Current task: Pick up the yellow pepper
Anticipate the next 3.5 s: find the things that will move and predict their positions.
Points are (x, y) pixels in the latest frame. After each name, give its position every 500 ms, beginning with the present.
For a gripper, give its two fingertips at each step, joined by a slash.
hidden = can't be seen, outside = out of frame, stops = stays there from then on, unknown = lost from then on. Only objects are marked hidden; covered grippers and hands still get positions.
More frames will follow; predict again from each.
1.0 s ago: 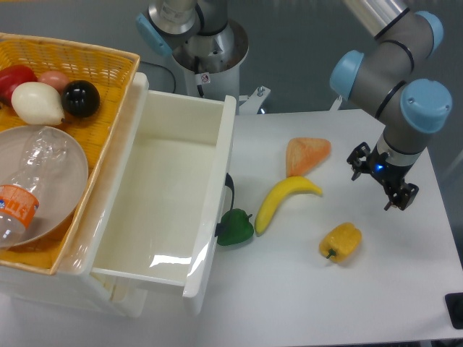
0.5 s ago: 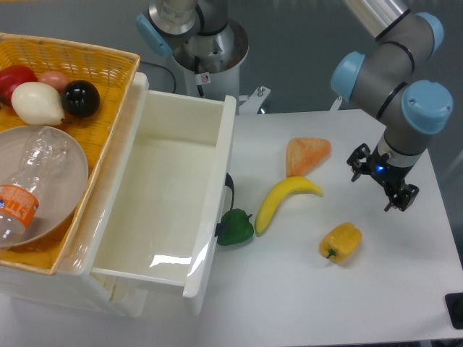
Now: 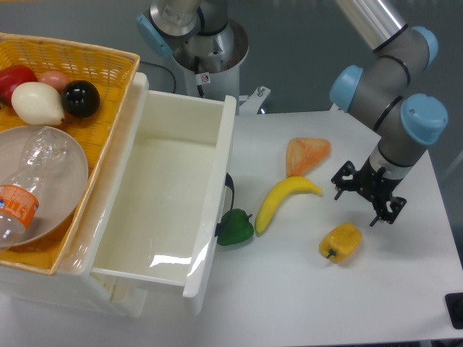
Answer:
yellow bell pepper: (341, 242) (341, 242) (341, 242) (341, 242) (338, 241) (337, 241) (345, 233) (365, 216)
gripper: (371, 224)/(337, 200) (363, 230)/(330, 207) (368, 237)/(335, 214) (363, 243)/(330, 219) (353, 248)/(328, 229) (339, 243)/(336, 240) (344, 236)/(343, 236) (372, 214)/(371, 213)

